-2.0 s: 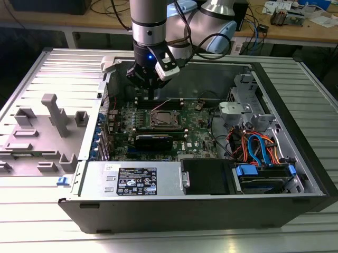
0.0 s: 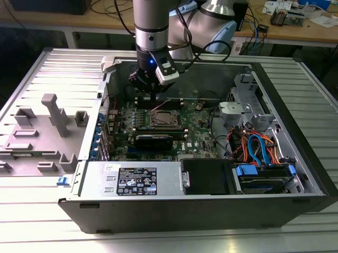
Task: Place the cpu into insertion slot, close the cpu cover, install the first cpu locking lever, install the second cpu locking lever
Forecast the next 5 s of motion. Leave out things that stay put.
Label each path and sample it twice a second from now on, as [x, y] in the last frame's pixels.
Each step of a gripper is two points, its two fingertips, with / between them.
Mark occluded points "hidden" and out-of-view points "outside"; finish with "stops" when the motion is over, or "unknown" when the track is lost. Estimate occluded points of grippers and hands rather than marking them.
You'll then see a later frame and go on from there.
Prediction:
gripper: [153, 102]/[153, 102] [154, 102]/[154, 102] [155, 102]/[154, 102] [156, 103]/[155, 103] [157, 103]/[157, 103] [158, 103]/[158, 103] [160, 103]/[160, 103] [161, 103]/[161, 103] [163, 103]/[163, 103] [166, 103]/[165, 103] [166, 104]/[166, 104]

